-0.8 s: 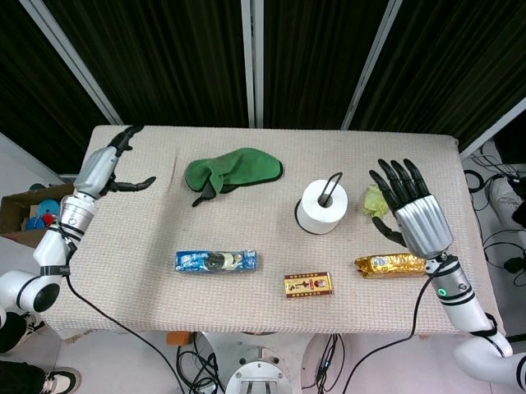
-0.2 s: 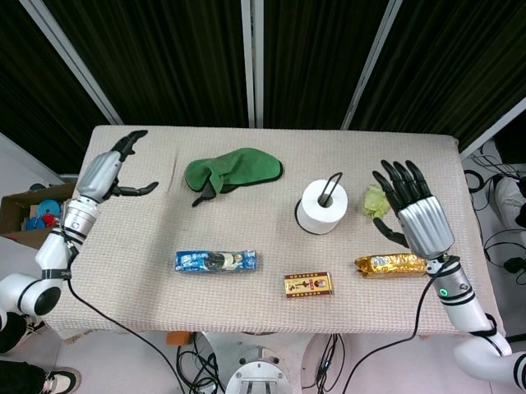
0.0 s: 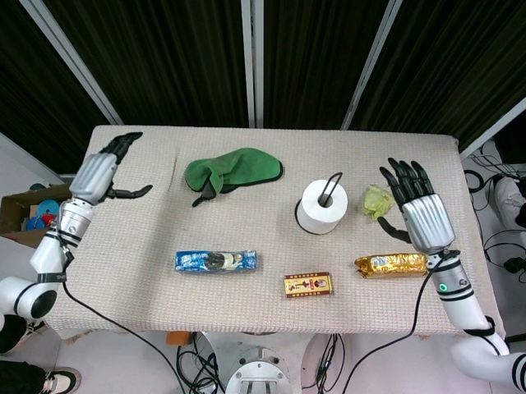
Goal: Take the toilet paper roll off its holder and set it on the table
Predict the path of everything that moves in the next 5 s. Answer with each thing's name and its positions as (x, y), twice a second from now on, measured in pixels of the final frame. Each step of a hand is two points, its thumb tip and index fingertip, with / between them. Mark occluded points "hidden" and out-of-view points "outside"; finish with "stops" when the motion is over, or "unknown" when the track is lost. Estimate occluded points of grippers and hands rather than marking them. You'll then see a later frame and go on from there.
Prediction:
white toilet paper roll: (322, 206) (322, 206) (322, 206) (322, 205) (320, 196) (321, 177) (337, 176) (369, 203) (364, 220) (354, 225) (356, 227)
black wire roll holder: (319, 205) (319, 205) (319, 205) (319, 205) (314, 202) (306, 202) (302, 203) stops
left robot hand: (152, 186)/(142, 133) (118, 233)/(99, 181) (114, 241)/(94, 188) (110, 248)/(90, 194) (112, 251)/(93, 197) (115, 253)/(96, 200) (118, 255)/(99, 202) (121, 257)/(104, 203) (122, 259)/(106, 205) (119, 261)/(102, 206) (110, 265)/(90, 211)
right robot hand: (378, 218)/(380, 167) (368, 227)/(375, 174) (343, 227)/(351, 176) (322, 224)/(331, 178) (323, 210)/(329, 173) (327, 201)/(335, 156) (344, 208)/(355, 156) (373, 231)/(382, 185) (367, 239)/(372, 201) (359, 245)/(367, 199) (388, 258)/(398, 202)

